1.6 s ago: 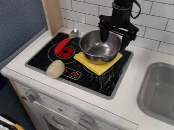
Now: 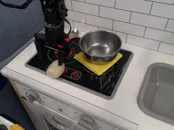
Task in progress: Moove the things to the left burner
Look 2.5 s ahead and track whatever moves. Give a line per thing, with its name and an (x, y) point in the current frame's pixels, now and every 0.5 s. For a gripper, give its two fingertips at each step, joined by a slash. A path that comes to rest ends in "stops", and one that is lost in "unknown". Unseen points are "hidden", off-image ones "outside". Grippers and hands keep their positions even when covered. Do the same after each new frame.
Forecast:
beige potato: (55, 69) (54, 69) (54, 64) (48, 53) (32, 53) (36, 55)
black robot gripper: (41, 59)/(60, 65) (42, 68)/(61, 74) (44, 66)/(62, 72) (39, 56)/(56, 61) (23, 55)/(41, 59) (27, 58)/(46, 61)

